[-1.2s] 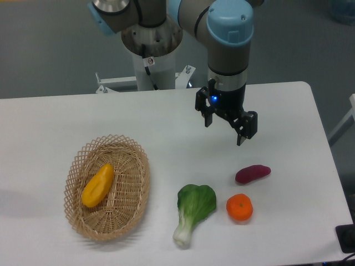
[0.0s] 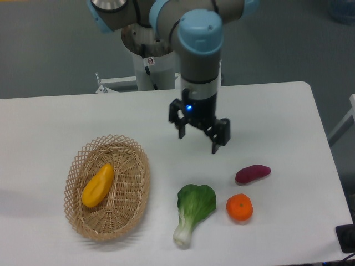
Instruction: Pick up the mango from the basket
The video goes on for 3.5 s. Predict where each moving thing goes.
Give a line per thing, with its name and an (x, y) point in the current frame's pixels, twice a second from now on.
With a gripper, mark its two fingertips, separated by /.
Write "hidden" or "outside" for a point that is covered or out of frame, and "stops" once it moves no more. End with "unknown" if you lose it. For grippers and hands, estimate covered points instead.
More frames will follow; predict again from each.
yellow mango: (98, 186) (98, 186) (98, 186) (98, 186) (98, 186) (97, 186) (108, 194) (123, 204)
gripper: (214, 151)/(183, 138) (161, 168)/(132, 155) (125, 185)/(97, 172) (115, 185)/(90, 171) (117, 187)/(92, 174) (108, 185)/(97, 179) (105, 185)/(98, 182) (131, 199)/(123, 195)

